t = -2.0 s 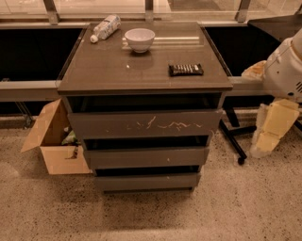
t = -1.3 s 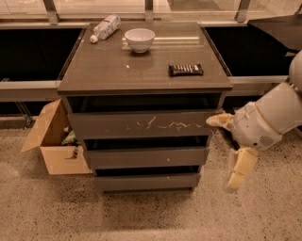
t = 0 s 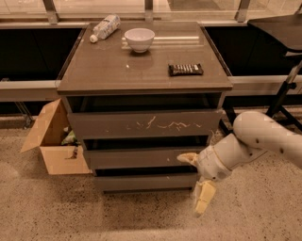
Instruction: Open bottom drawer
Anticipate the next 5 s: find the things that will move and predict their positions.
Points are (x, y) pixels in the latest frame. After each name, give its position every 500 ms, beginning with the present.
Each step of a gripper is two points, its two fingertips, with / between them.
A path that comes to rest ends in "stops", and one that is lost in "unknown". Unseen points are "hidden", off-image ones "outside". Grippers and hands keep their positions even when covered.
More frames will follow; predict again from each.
robot gripper with yellow fingers: (178, 158)/(197, 215) (168, 171)/(184, 221) (163, 177)/(178, 223) (160, 179)/(174, 223) (160, 178)/(174, 220) (160, 177)/(173, 218) (160, 177)/(172, 216) (160, 177)/(170, 215) (161, 176)/(171, 214) (162, 176)/(172, 214) (166, 173)/(174, 212)

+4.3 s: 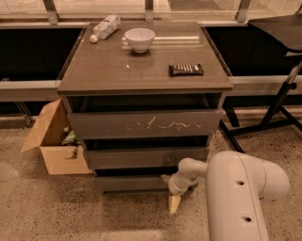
grey bottom drawer: (147, 180) (147, 180) (147, 180) (147, 180) (147, 180) (147, 181) (147, 183) (147, 187) (147, 190) stops
robot gripper with yellow fingers: (161, 176)/(172, 214) (165, 174)/(174, 213) (169, 172)/(175, 210) (170, 169)/(175, 207) (171, 168)/(174, 204) (170, 171)/(170, 199) (167, 177)/(167, 195) (164, 185)/(165, 198) (162, 192)/(164, 202) (162, 192)/(164, 202) (162, 185)/(167, 209)

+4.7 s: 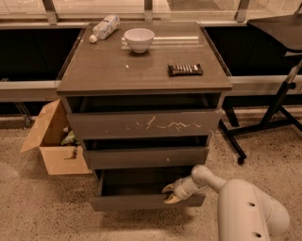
robot gripper with yellow fingers: (162, 192)/(164, 202) (162, 182)/(168, 212) (161, 179)/(170, 216) (159, 180)/(168, 217) (156, 182)/(165, 217) (154, 186)/(161, 214) (153, 191)/(157, 210) (153, 193)/(155, 206) (153, 193)/(155, 205) (153, 193)/(155, 207) (152, 190)/(159, 215)

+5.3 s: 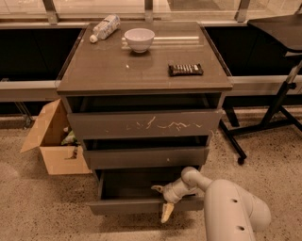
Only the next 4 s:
grey bottom drawer: (147, 192) (147, 192) (147, 192) (147, 192) (147, 193) (147, 197) (148, 202) stops
robot gripper with yellow fingers: (151, 187)/(163, 222) (152, 186)/(163, 224) (151, 189)/(163, 228) (149, 193)/(163, 232) (148, 197)/(157, 232) (145, 208)/(150, 229) (145, 217)/(148, 226) (145, 219)/(148, 228) (146, 220)/(148, 230)

